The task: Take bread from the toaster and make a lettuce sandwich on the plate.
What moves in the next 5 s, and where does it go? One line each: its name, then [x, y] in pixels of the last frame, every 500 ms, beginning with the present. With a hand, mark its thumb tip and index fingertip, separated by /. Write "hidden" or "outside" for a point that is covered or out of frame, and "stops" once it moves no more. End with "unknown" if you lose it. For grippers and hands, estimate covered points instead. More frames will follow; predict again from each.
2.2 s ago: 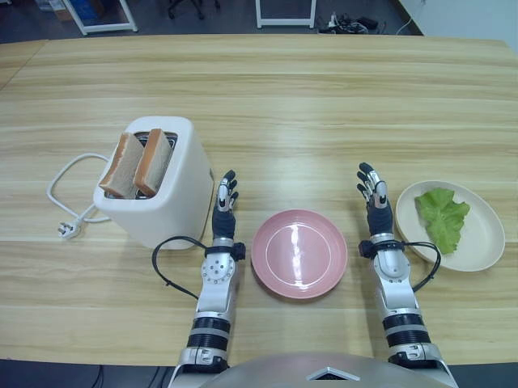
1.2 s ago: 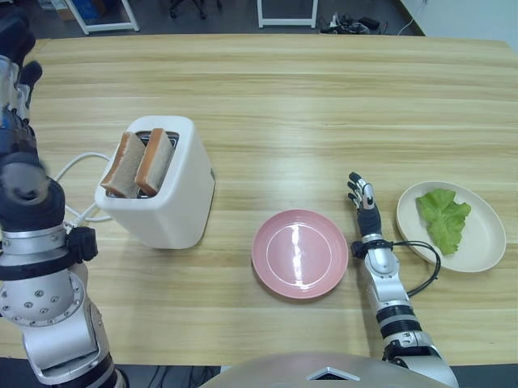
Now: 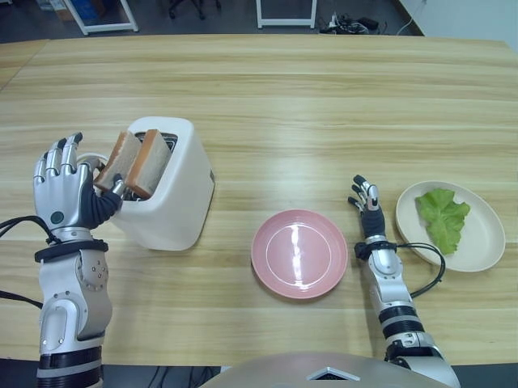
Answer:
bread slice: [121, 165] [110, 119] [229, 138] [314, 250] [300, 248] [289, 246] stops
green lettuce leaf: [442, 218] [442, 218] [442, 218] [442, 218] [442, 218] [442, 218] [444, 217] [439, 214] [384, 214] [329, 214] [296, 218]
pink plate: [299, 254] [299, 254] [299, 254] [298, 253] [293, 249] [289, 247] stops
cream plate: [451, 226] [451, 226] [451, 226] [451, 226] [451, 226] [451, 226] [452, 224] [460, 219] [464, 218] [468, 218] [471, 217]
left robot hand: [118, 176]/[99, 162] [87, 130]/[69, 116] [181, 140]/[177, 120] [303, 230]/[297, 210] [292, 234]/[278, 175] [275, 233]/[258, 153] [244, 220]/[239, 179] [244, 221]/[239, 181] [246, 220]/[241, 183] [249, 219]/[244, 184] [247, 216]/[235, 172]
right robot hand: [373, 199]/[356, 176] [374, 198]/[358, 176] [374, 196]/[358, 175] [375, 196]/[359, 175] [379, 198]/[364, 174] [394, 199]/[390, 171] [442, 202]/[476, 166] [424, 220]/[446, 190] [375, 223]/[382, 192] [326, 226]/[319, 194] [310, 218]/[297, 183]

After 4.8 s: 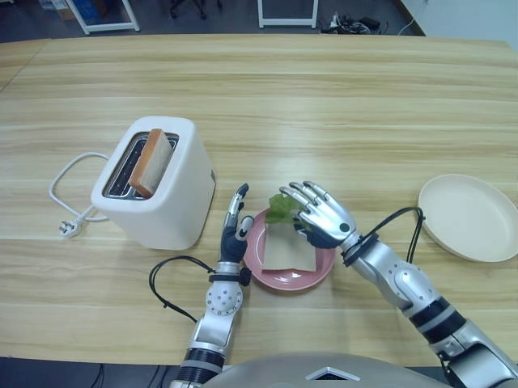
bread slice: [289, 246] [289, 246] [289, 246] [289, 246] [289, 246] [289, 246] [289, 246] [289, 246] [288, 245] [286, 243] [280, 239]
bread slice: [151, 165] hidden hidden hidden [134, 139] [134, 118] [195, 162] [255, 206] [291, 233] [288, 233] [281, 230]
green lettuce leaf: [296, 213] [295, 224] [293, 235] [292, 242] [292, 242] [292, 242] [292, 242] [292, 242] [292, 241] [290, 240] [284, 237]
pink plate: [289, 247] [289, 247] [289, 247] [289, 247] [289, 247] [289, 247] [289, 247] [289, 247] [288, 246] [285, 244] [280, 240]
left robot hand: [250, 218]/[246, 185] [243, 212]/[219, 153] [236, 206]/[192, 120] [205, 196]/[152, 121] [141, 161]/[97, 137] [126, 137]/[98, 126] [185, 166]/[166, 154] [244, 196]/[233, 183] [279, 214]/[273, 200] [279, 213]/[272, 198] [280, 194]/[271, 179]
right robot hand: [296, 227]/[282, 195] [332, 204]/[321, 166] [367, 181]/[359, 138] [389, 171]/[383, 129] [387, 178]/[382, 145] [383, 182]/[379, 151] [380, 186]/[377, 158] [376, 189]/[374, 164] [349, 228]/[343, 192] [297, 300]/[284, 240] [289, 295]/[277, 241]

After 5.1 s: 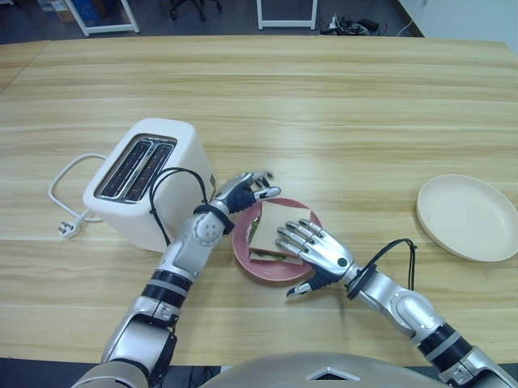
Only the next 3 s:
bread slice: [279, 238] [298, 230] [313, 226] [316, 222] [320, 205] [316, 177] [316, 177]
bread slice: [280, 230] [300, 221] [315, 217] [317, 214] [321, 199] [316, 170] [316, 170]
green lettuce leaf: [283, 236] [303, 227] [317, 225] [320, 220] [323, 205] [319, 176] [319, 176]
pink plate: [278, 239] [297, 230] [313, 227] [316, 223] [322, 208] [316, 179] [316, 179]
left robot hand: [280, 191]/[270, 175] [277, 212]/[259, 159] [252, 232]/[246, 203] [257, 259]/[260, 248] [287, 249]/[285, 235] [279, 219]/[266, 187] [231, 204]/[240, 161]
right robot hand: [287, 294]/[276, 242] [305, 283]/[296, 233] [346, 270]/[340, 233] [371, 256]/[371, 245] [332, 259]/[333, 245] [335, 222]/[337, 199] [376, 209]/[363, 171]

